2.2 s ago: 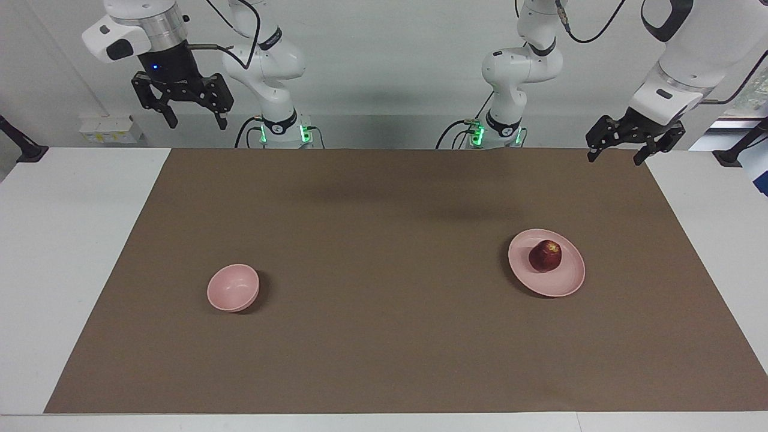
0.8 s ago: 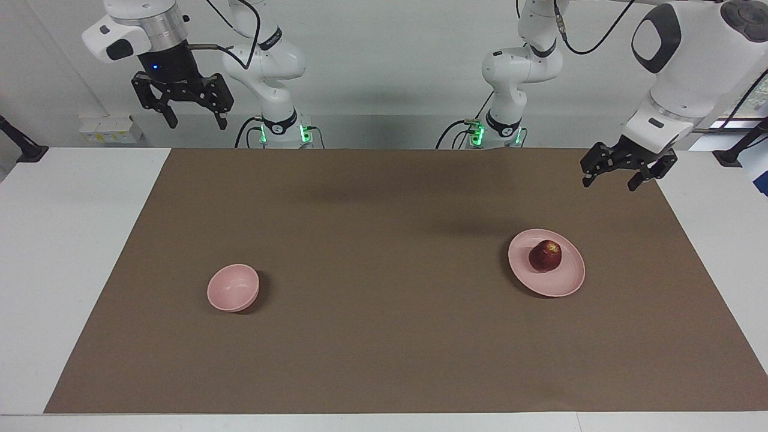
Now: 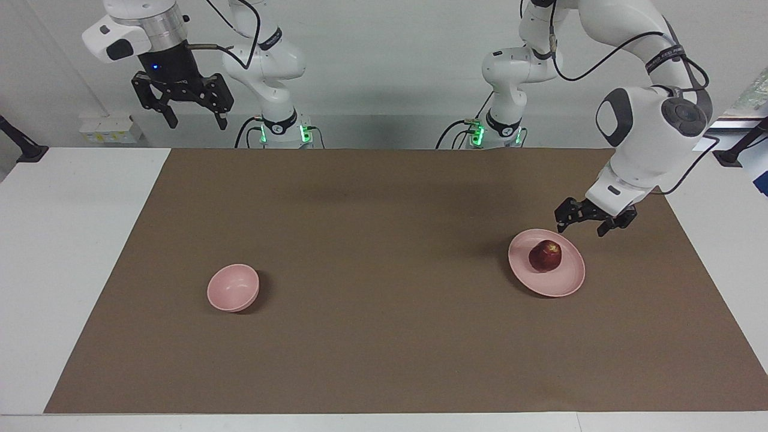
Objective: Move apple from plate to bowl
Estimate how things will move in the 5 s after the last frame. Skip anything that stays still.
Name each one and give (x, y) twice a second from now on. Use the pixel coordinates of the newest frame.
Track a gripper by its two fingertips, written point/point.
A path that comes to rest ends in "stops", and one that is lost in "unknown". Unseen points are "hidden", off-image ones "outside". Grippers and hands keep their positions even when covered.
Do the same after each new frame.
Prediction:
red apple: (546, 256) (546, 256) (546, 256) (546, 256) (548, 257) (551, 256) (535, 254) (497, 237) (460, 206) (422, 172) (393, 150)
robot's left gripper: (561, 231)/(598, 234) (542, 254)/(576, 257) (534, 255)/(567, 258) (532, 255)/(564, 259) (534, 256)/(560, 259) (539, 255)/(566, 258) (524, 257)/(547, 257) (489, 245)/(506, 242) (457, 211)/(469, 203) (418, 178)/(429, 168) (389, 158)/(401, 143)
robot's right gripper: (176, 124)/(223, 126) (176, 124)/(223, 126) (176, 124)/(223, 126) (176, 124)/(223, 126) (176, 124)/(223, 126) (176, 124)/(223, 126) (173, 124)/(220, 126) (176, 128)/(222, 129) (213, 147)/(253, 150) (265, 151)/(300, 146) (307, 142)/(338, 127)

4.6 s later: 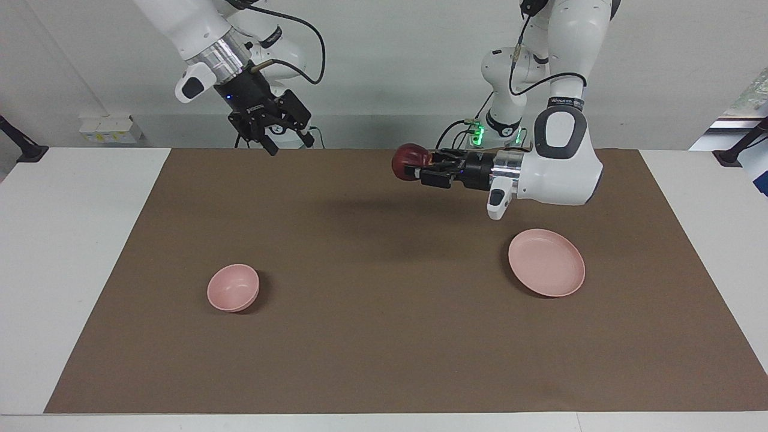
red apple: (410, 162) (387, 146) (369, 138) (358, 127) (346, 119) (335, 112) (333, 112) (332, 112) (318, 127) (285, 161) (242, 211)
robot's left gripper: (406, 170)/(418, 158) (382, 156)/(394, 142) (364, 147)/(376, 132) (354, 135)/(366, 121) (341, 122)/(356, 109) (328, 116)/(343, 104) (327, 115)/(343, 103) (325, 117)/(345, 104) (334, 119)/(357, 115) (370, 168)/(395, 162) (422, 204)/(450, 197)
robot's right gripper: (277, 153)/(311, 145) (311, 138)/(339, 119) (323, 130)/(348, 103) (327, 132)/(343, 99) (335, 135)/(346, 103) (337, 132)/(347, 100) (342, 126)/(350, 101) (342, 127)/(349, 104) (330, 135)/(339, 113) (289, 173)/(307, 162) (234, 216)/(261, 217)

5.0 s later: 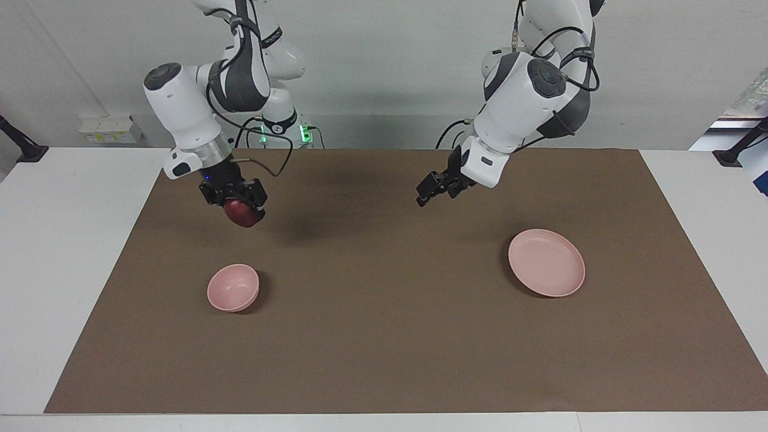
red apple: (242, 211) (220, 254) (226, 277) (223, 281) (225, 286) stops
robot's left gripper: (422, 204)/(450, 197) (476, 222)/(510, 223) (534, 229)/(573, 240) (566, 224)/(605, 232) (581, 218)/(621, 221) (589, 209)/(628, 211) (588, 192)/(628, 193) (593, 172)/(634, 172) (594, 167)/(634, 167) stops
robot's right gripper: (234, 216)/(261, 217) (207, 257)/(238, 260) (213, 280)/(244, 282) (208, 285)/(240, 286) (209, 286)/(241, 287) (206, 285)/(243, 287) (198, 280)/(237, 285) (187, 219)/(227, 227) (177, 156)/(219, 163) (177, 126)/(219, 130) (175, 119)/(218, 125)

